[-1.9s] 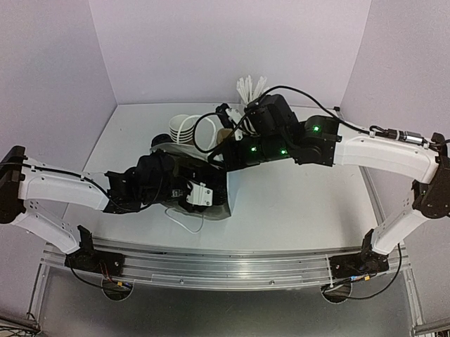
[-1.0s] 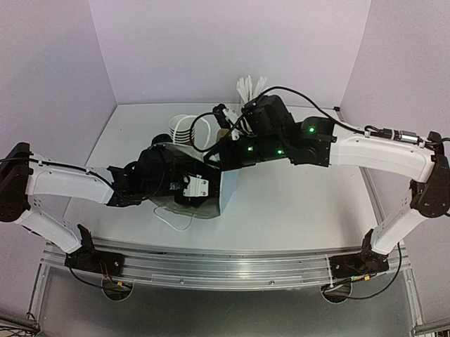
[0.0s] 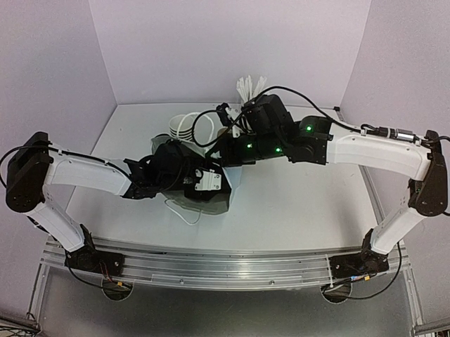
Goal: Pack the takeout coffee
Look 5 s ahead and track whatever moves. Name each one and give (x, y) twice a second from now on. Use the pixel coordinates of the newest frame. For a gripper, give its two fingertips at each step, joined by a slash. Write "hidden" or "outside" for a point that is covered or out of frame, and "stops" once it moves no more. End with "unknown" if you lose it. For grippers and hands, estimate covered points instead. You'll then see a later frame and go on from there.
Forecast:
light blue paper bag: (196, 173) (196, 174) (193, 174) (191, 175) (190, 176) (188, 176) (188, 176) (188, 175) (188, 174) (187, 171) (185, 168)
left gripper: (225, 163)/(224, 186) (225, 162)/(224, 187) (224, 163)/(220, 190) (222, 164)/(216, 193) (221, 163)/(213, 197) (218, 163)/(210, 197) (217, 163)/(209, 197) (217, 162)/(210, 196) (216, 160)/(211, 193) (215, 157)/(209, 191) (215, 154)/(208, 189)
right gripper: (205, 154)/(206, 157) (205, 155)/(206, 157) (202, 155)/(203, 158) (200, 155)/(201, 158) (199, 155)/(199, 158) (197, 156)/(198, 158) (197, 156)/(197, 159) (198, 156)/(198, 158) (198, 153)/(198, 156) (198, 149)/(199, 152) (200, 145)/(201, 148)

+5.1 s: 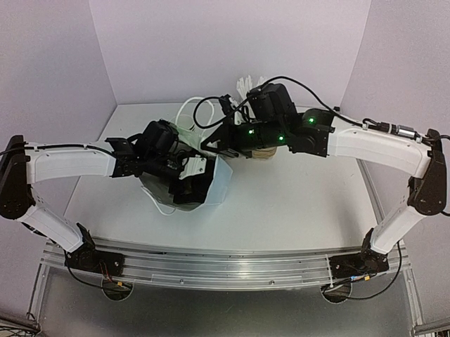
light blue paper bag: (185, 168) (183, 167) (183, 170) (182, 173) (183, 176) (184, 177) (182, 174) (179, 172) (176, 171) stops
left gripper: (214, 154)/(207, 188) (213, 155)/(205, 188) (212, 154)/(208, 183) (210, 148)/(209, 176) (207, 136)/(209, 167) (201, 123)/(207, 157) (174, 97)/(190, 131) (150, 81)/(172, 109) (139, 81)/(162, 105) (133, 83)/(156, 105) (107, 85)/(132, 100)
right gripper: (200, 144)/(201, 147) (202, 142)/(203, 145) (204, 138)/(205, 141) (206, 136)/(207, 139) (207, 136)/(208, 139) (208, 135)/(208, 138) (199, 131)/(200, 134) (198, 127)/(199, 131) (194, 114)/(196, 117) (194, 92)/(196, 96) (246, 56)/(247, 60)

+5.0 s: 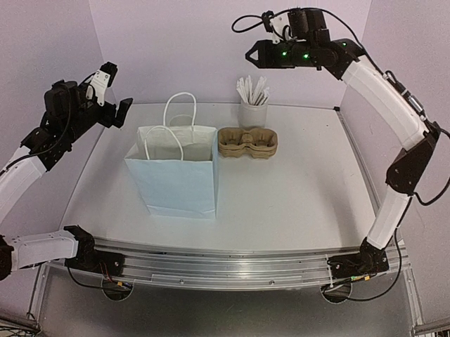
white paper-wrapped straw: (250, 99) (250, 99) (250, 99) (250, 99) (251, 97) (253, 78) (254, 37) (189, 74) (164, 119) (173, 157) (193, 167)
left gripper: (108, 84)/(132, 99) (103, 98)/(127, 112) (105, 105)/(128, 120) (104, 105)/(127, 119) (105, 106)/(128, 121) (104, 108)/(127, 122) (99, 109)/(123, 121) (94, 113)/(118, 124) (92, 115)/(117, 125) (91, 116)/(115, 125) (85, 123)/(111, 129)
right gripper: (245, 54)/(247, 58) (248, 85)/(251, 88) (241, 91)/(245, 94) (245, 95)/(247, 96) (247, 88)/(249, 89) (254, 64)/(255, 66) (264, 20)/(265, 22) (199, 50)/(200, 53) (165, 94)/(166, 97) (157, 112)/(159, 116) (199, 87)/(201, 90)

